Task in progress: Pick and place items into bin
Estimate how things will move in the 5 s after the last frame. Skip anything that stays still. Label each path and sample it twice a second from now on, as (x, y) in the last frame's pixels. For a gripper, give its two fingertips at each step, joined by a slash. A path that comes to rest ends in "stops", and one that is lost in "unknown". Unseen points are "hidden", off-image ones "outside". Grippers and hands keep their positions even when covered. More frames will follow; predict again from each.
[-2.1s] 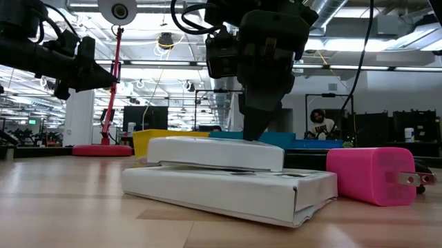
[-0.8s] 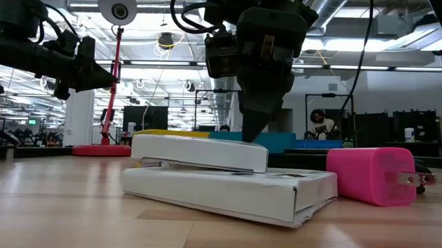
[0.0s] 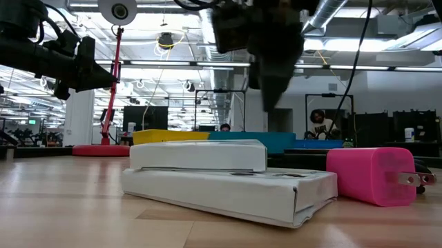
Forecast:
robot's left gripper: (113, 85)/(117, 82) (112, 84)/(115, 81) (108, 23)/(101, 13) (106, 76)/(105, 65) (97, 88)/(98, 76) (84, 118)/(87, 104) (73, 159)/(74, 144) (84, 161)/(68, 156) (107, 138)/(86, 144) (143, 124)/(131, 138) (131, 127)/(115, 143)
robot's right gripper: (273, 109)/(272, 112) (324, 61)/(321, 63) outside (374, 42)/(372, 44) (376, 44)/(374, 45) (387, 32)/(384, 34) (385, 28)/(382, 30) (384, 26)/(381, 29) (384, 26)/(381, 29) (388, 26)/(385, 29) (389, 26)/(386, 29)

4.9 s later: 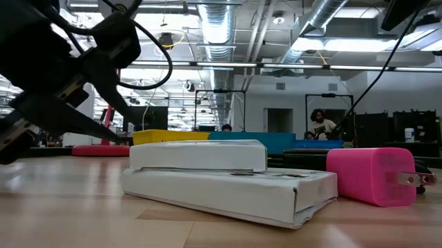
small white box: (198, 156) (198, 156) (198, 156) (198, 156) (198, 156) (201, 156) (206, 156) (209, 155) (211, 155) (218, 157) (221, 158)
large white box: (231, 192) (231, 192) (231, 192) (231, 192) (231, 192) (231, 193) (232, 194) (235, 194) (237, 194) stops
robot's left gripper: (136, 127)/(122, 141) (140, 117)/(116, 148) (145, 104)/(123, 138) (163, 102)/(141, 134) (156, 117)/(132, 149) (206, 132)/(183, 164) (198, 149)/(171, 181) (180, 169)/(165, 184) (167, 172)/(167, 173) (165, 153)/(165, 153) (165, 152)/(165, 152)
robot's right gripper: (389, 26)/(386, 29) (389, 26)/(386, 29) (380, 18)/(377, 22) (360, 58)/(357, 61) (327, 55)/(325, 59) (322, 51)/(320, 55) (313, 63)/(312, 67) (307, 105)/(305, 108) (302, 104)/(299, 107) (302, 104)/(299, 107) (309, 107)/(306, 110)

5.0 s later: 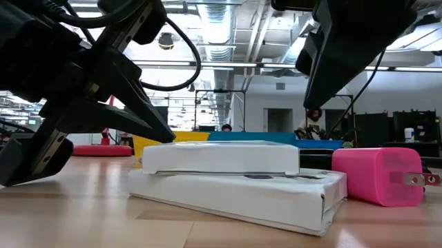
small white box: (221, 158) (218, 158) (217, 158) (207, 157) (200, 157) (206, 158) (219, 156) (218, 158) (217, 159) (203, 158) (184, 152)
large white box: (239, 196) (237, 197) (237, 197) (236, 196) (236, 195) (236, 197) (236, 197) (236, 197) (236, 197) (222, 197) (211, 197)
robot's left gripper: (165, 152)/(165, 152) (165, 153)/(165, 153) (167, 153)/(166, 155) (169, 153)/(153, 172) (177, 158)/(156, 181) (183, 149)/(163, 174) (181, 152)/(161, 176) stops
robot's right gripper: (309, 107)/(306, 110) (300, 139)/(298, 141) (294, 147)/(291, 149) (284, 148)/(283, 149) (272, 144)/(271, 144) (257, 135)/(256, 136) (272, 144)/(271, 145) (267, 105)/(266, 107) (301, 125)/(300, 127) (298, 175)/(296, 176) (266, 166)/(265, 167)

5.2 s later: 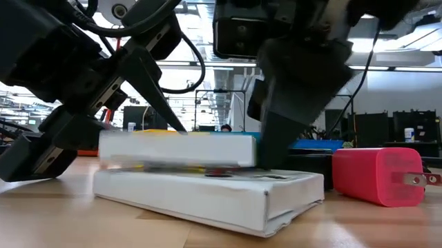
small white box: (178, 149) (170, 134) (169, 134) (179, 105) (196, 69) (168, 89) (166, 113) (166, 116) (161, 123) (156, 130) hidden
robot's left gripper: (177, 154)/(155, 179) (175, 154)/(154, 178) (165, 148)/(162, 152) (172, 106)/(170, 111) (179, 57)/(178, 60) (152, 92)/(151, 94) (155, 109)/(154, 110) (155, 112)/(153, 115) (154, 112)/(148, 119) (155, 111)/(146, 121) (153, 108)/(143, 119)
robot's right gripper: (256, 164)/(255, 165) (246, 153)/(245, 154) (250, 155)/(249, 156) (252, 78)/(251, 81) (328, 75)/(326, 77) (342, 81)/(339, 83) (340, 81)/(338, 83) (340, 81)/(338, 83) (337, 82)/(335, 84) (336, 82)/(334, 84) (331, 80)/(329, 82)

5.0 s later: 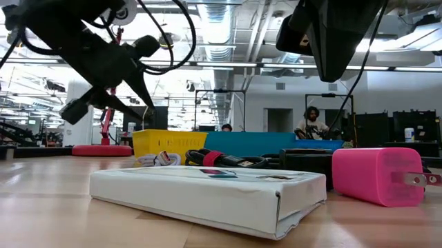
large white box: (210, 197) (210, 197) (210, 197) (210, 197) (210, 197) (210, 197) (210, 197) (209, 197) (204, 199) (200, 198) (220, 189)
robot's left gripper: (153, 109)/(143, 119) (125, 125)/(107, 136) (117, 158)/(97, 174) (115, 144)/(90, 163) (94, 135)/(64, 155) stops
robot's right gripper: (331, 80)/(329, 82) (327, 73)/(325, 75) (326, 57)/(322, 59) (345, 53)/(339, 55) (347, 123)/(340, 123) (341, 151)/(312, 145) (323, 148)/(278, 137) (310, 165)/(268, 151) (314, 209)/(267, 187) (312, 246)/(278, 225) (283, 230)/(281, 229)

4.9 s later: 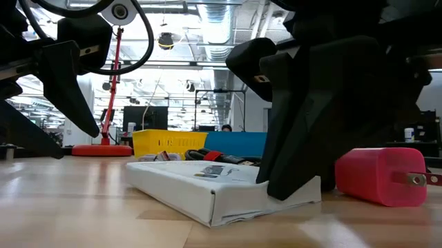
large white box: (221, 189) (211, 189) (204, 189) (203, 188) (201, 189) (184, 189) (202, 198) (227, 169) (221, 150) (179, 88) (145, 38)
robot's left gripper: (95, 134)/(64, 153) (95, 134)/(64, 153) (95, 134)/(64, 152) (93, 135)/(61, 153) (93, 135)/(62, 153) (91, 136)/(59, 154) (91, 136)/(59, 154) (106, 125)/(80, 146) (113, 122)/(84, 148) (124, 110)/(100, 137) (138, 83)/(117, 112)
robot's right gripper: (283, 231)/(281, 230) (294, 232)/(264, 209) (275, 209)/(244, 185) (271, 196)/(238, 172) (244, 220)/(215, 194) outside outside (258, 169)/(258, 169) (245, 146)/(245, 146) (172, 17)/(172, 17) (150, 4)/(150, 4)

